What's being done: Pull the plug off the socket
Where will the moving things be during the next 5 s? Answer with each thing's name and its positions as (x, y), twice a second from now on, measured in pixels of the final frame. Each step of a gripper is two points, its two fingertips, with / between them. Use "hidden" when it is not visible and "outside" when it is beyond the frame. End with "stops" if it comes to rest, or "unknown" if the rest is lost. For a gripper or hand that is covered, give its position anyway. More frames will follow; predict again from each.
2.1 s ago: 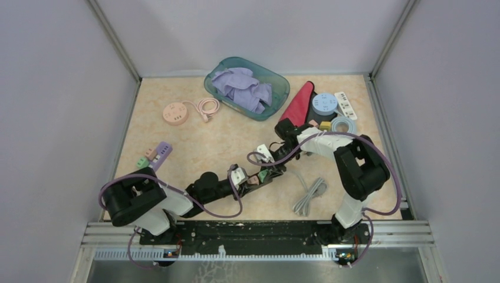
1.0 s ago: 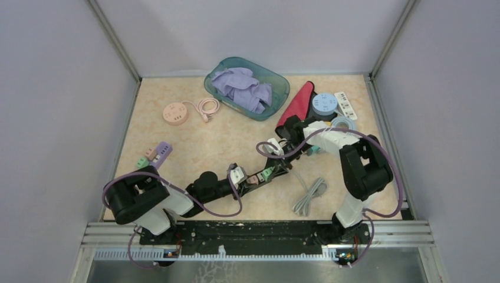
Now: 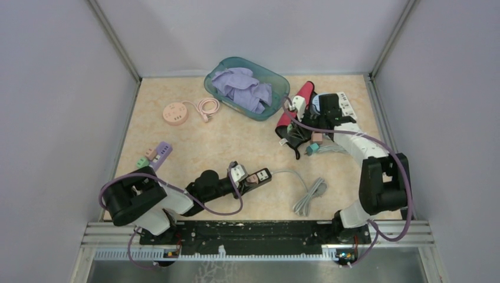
black power strip: (254, 180) (253, 179) (253, 179) (252, 180) (250, 181) (249, 181) (252, 181) (259, 181) (264, 181) stops
pink plug: (252, 179) (252, 179) (251, 180) (251, 180) (250, 181) (249, 181) (251, 179) (257, 180) (262, 180) stops
robot's left gripper: (253, 177)/(256, 182) (252, 177)/(255, 182) (248, 175)/(255, 187) (244, 168)/(254, 185) (230, 173)/(242, 189) (229, 175)/(242, 190) (233, 179)/(245, 196) (247, 173)/(256, 193) (253, 179)/(257, 190) stops
robot's right gripper: (289, 132)/(291, 128) (295, 140)/(299, 134) (289, 138)/(295, 126) (278, 163)/(275, 146) (259, 182)/(253, 165) (252, 186)/(248, 175) (253, 180)/(251, 175) (262, 181)/(260, 176) stops

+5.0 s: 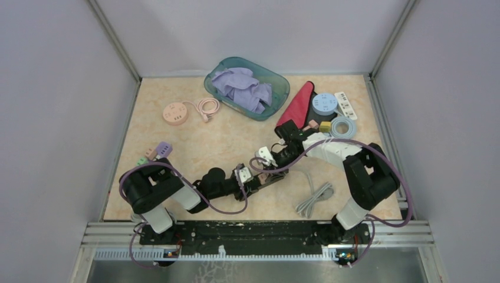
pink plug: (263, 178) (262, 178) (265, 175) (267, 178) (266, 175) (269, 170) (277, 150) (292, 132) (298, 129) (301, 137) (304, 143)
robot's right gripper: (265, 180)/(262, 175) (263, 182)/(260, 177) (266, 177)/(264, 172) (267, 182)/(264, 177) (265, 179)/(263, 174) (269, 172)/(267, 167) (276, 153)/(276, 148) (293, 133)/(295, 129) (299, 131)/(302, 128) stops

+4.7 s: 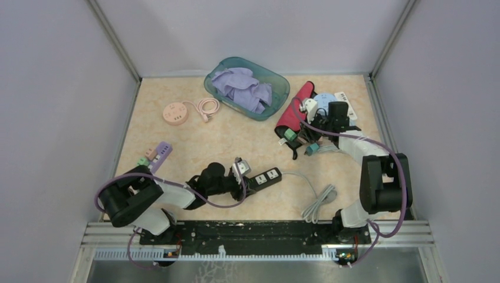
black power strip: (265, 179) (261, 176) (247, 165) (217, 155) (194, 143) (187, 137) stops
bundled grey cable: (319, 203) (316, 199) (300, 181) (266, 152) (233, 130) (221, 123) stops
robot's left gripper: (251, 181)/(256, 191) (248, 179)/(254, 188) (236, 168)/(243, 174) (209, 160)/(218, 160) (187, 148)/(196, 143) (183, 148)/(198, 136) (185, 137)/(201, 127) (168, 135)/(190, 134) (154, 139)/(177, 139) (143, 144)/(163, 145) (147, 152)/(160, 153)
robot's right gripper: (299, 134)/(304, 128) (297, 134)/(303, 126) (295, 131)/(301, 122) (289, 131)/(294, 121) (284, 141)/(289, 128) (287, 139)/(292, 125) (288, 142)/(293, 128) stops

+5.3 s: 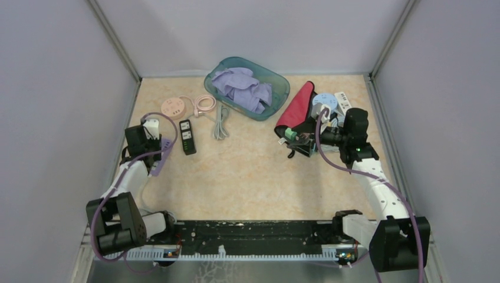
purple power strip: (161, 157) (171, 156) (179, 155) (192, 155) (218, 162) (244, 176) (272, 180) (276, 184) stops
green plug: hidden (159, 164) (168, 165) (182, 168) (205, 176) (228, 185) (257, 185) hidden (264, 183) stops
pink plug: hidden hidden (168, 154) (182, 157) (206, 163) (234, 172) (266, 175) hidden (276, 178) stops
robot's left gripper: (151, 151)/(159, 151) (161, 151)/(167, 151) (164, 153)/(170, 150) (178, 155)/(183, 153) (204, 162)/(207, 162) (231, 171)/(235, 173) (263, 173)/(267, 176) (273, 175)/(276, 180) (268, 163)/(277, 181) (239, 170)/(251, 188) (233, 173)/(245, 189)
robot's right gripper: (287, 144)/(291, 129) (287, 144)/(291, 129) (287, 144)/(291, 129) (287, 145)/(291, 130) (287, 147)/(291, 132) (289, 147)/(293, 131) (291, 145)/(296, 130) (293, 145)/(298, 130) (293, 146)/(297, 131) (292, 153)/(294, 135) (284, 164)/(284, 144)

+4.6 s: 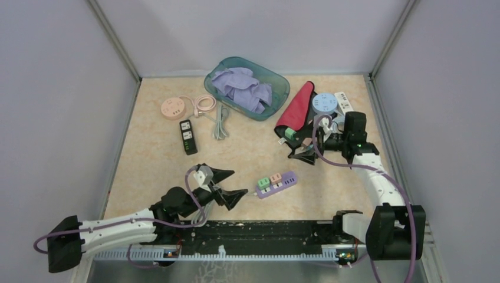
robot's left gripper: (235, 173)/(247, 189) (233, 173)/(245, 188) (234, 172)/(246, 187) (234, 172)/(246, 187) (238, 181)/(250, 196) (260, 178)/(266, 190) (267, 180)/(270, 186) (265, 181)/(268, 187) stops
robot's right gripper: (290, 155)/(292, 136) (283, 166)/(283, 146) (279, 175)/(277, 155) (277, 182)/(273, 162) (274, 184)/(271, 172) (273, 182)/(272, 177) (274, 182)/(272, 177) (273, 180)/(272, 176) (272, 185)/(270, 181) (275, 181)/(273, 176) (272, 178)/(270, 173)

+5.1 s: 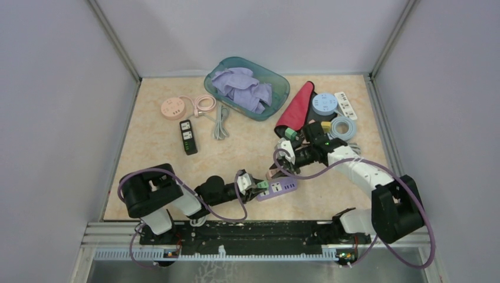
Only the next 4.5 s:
pink plug: (272, 174) (279, 163) (291, 145) (298, 140) (300, 147) (301, 155) (300, 155) (300, 155) (300, 155) hidden
robot's right gripper: (271, 175)/(270, 170) (278, 162)/(278, 157) (290, 143)/(292, 139) (296, 133)/(300, 131) (293, 133)/(311, 125) (284, 164)/(288, 142) (285, 189)/(279, 165) (287, 196)/(277, 174) (286, 199)/(276, 179) (282, 199)/(272, 181)

